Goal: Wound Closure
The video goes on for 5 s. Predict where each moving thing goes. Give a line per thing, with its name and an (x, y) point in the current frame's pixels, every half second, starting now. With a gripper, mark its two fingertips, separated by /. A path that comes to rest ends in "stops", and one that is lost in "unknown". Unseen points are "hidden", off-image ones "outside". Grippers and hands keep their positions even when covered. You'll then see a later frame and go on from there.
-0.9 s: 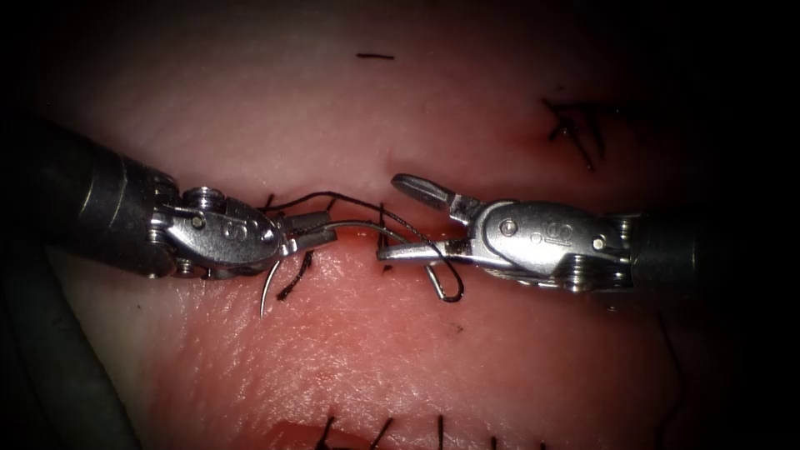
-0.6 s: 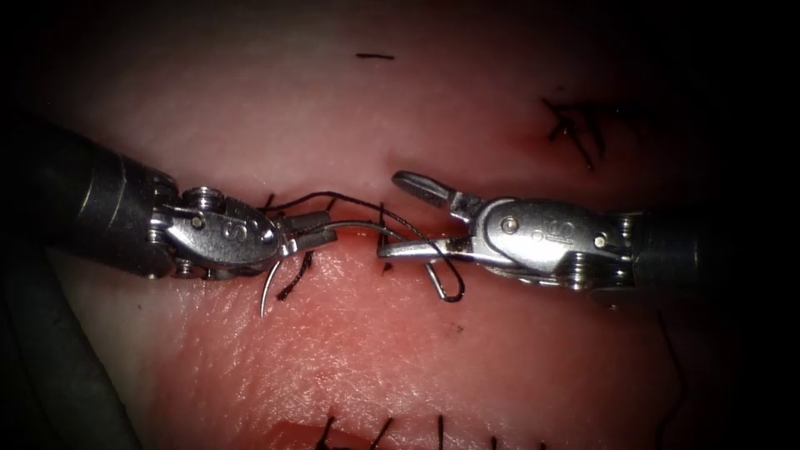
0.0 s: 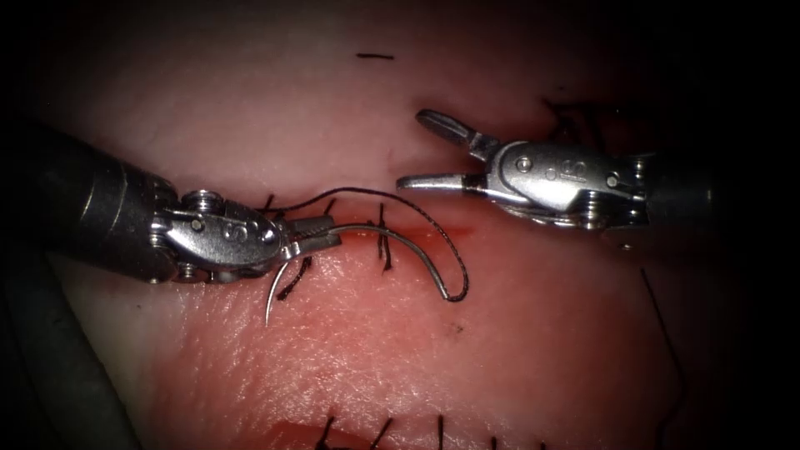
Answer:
curved suture needle: (355, 250) (370, 249) (375, 235) (380, 222) (391, 225) (404, 234) (411, 222) (422, 210) (445, 207) (464, 204) (470, 197)
black suture thread: (378, 200) (385, 193) (340, 170) (335, 151) (332, 153) (332, 160) (335, 145) (335, 138) (338, 138) (341, 138) (348, 142)
left gripper: (332, 221)/(340, 240) (356, 222)/(362, 240) (369, 209)/(374, 226) (379, 198)/(384, 216) (394, 205)/(399, 221) (406, 215)/(411, 230) (414, 211)/(419, 228) (390, 189)/(409, 261) (394, 194)/(409, 281) (400, 202)/(411, 295) (410, 220)/(419, 284)
right gripper: (418, 115)/(398, 183) (464, 105)/(442, 170) (461, 154)/(450, 222) (440, 160)/(425, 233) (425, 134)/(406, 209) (421, 134)/(405, 206) (418, 161)/(410, 179) (430, 151)/(424, 170) (447, 149)/(440, 168) (461, 146)/(455, 165) (466, 137)/(461, 158)

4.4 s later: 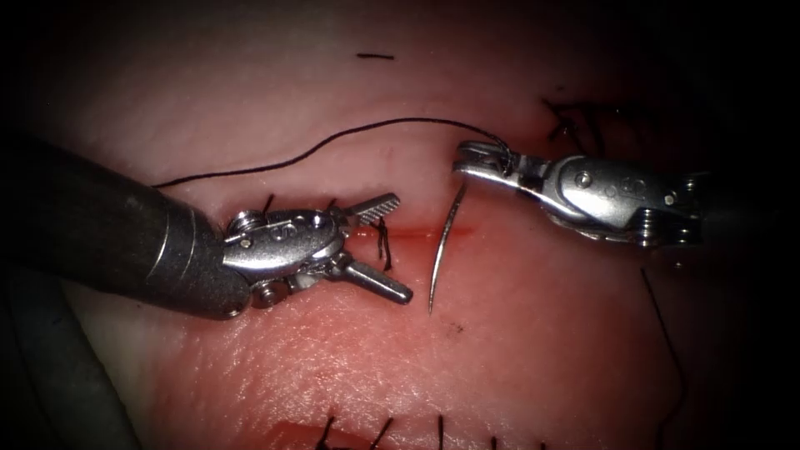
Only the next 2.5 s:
curved suture needle: (462, 205) (469, 198) (476, 191) (482, 184) (474, 171) (466, 160)
black suture thread: (340, 138) (347, 141) (353, 144) (360, 148) (356, 140) (342, 132)
left gripper: (398, 199)/(410, 297) (408, 217)/(417, 286) (418, 235)/(425, 275) (428, 252)/(432, 264) (426, 257)/(431, 269) (425, 269)/(429, 280)
right gripper: (460, 148)/(454, 166) (465, 138)/(460, 159) (469, 129)/(465, 152) (474, 120)/(471, 145) (469, 120)/(464, 144) (465, 112)/(459, 131)

